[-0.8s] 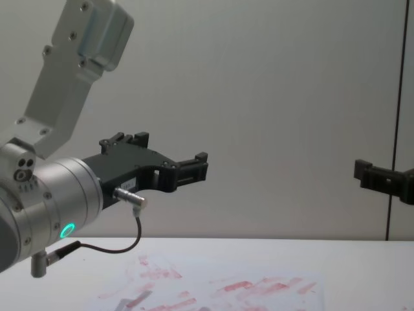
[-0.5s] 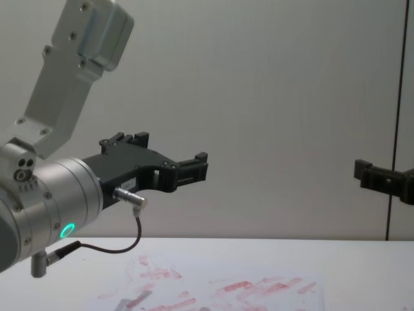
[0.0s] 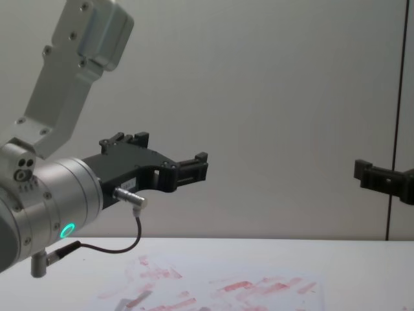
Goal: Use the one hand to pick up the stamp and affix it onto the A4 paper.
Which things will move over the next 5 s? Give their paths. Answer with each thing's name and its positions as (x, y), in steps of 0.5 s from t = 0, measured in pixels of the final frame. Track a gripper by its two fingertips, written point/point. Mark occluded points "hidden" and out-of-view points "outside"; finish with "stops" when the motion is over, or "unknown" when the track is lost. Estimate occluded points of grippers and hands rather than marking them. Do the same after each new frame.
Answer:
right gripper: (360, 168)/(413, 154) (360, 168)/(413, 154) (387, 201)/(413, 186) (409, 227)/(413, 211) outside outside outside outside outside outside (367, 272)/(388, 264)

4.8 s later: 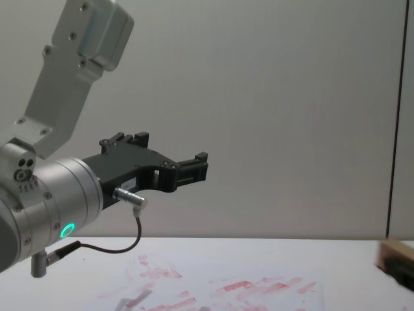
wooden stamp: (396, 258) (346, 274) (295, 291) (255, 302) (256, 292) (257, 282) (287, 201) (375, 232) (408, 263) hidden hidden
right gripper: (387, 265)/(408, 257) (337, 281)/(358, 274) (287, 298)/(309, 290) (247, 309)/(269, 301) (248, 301)/(270, 292) (249, 293)/(271, 283) (278, 209)/(298, 201) (364, 241)/(386, 233) outside outside outside

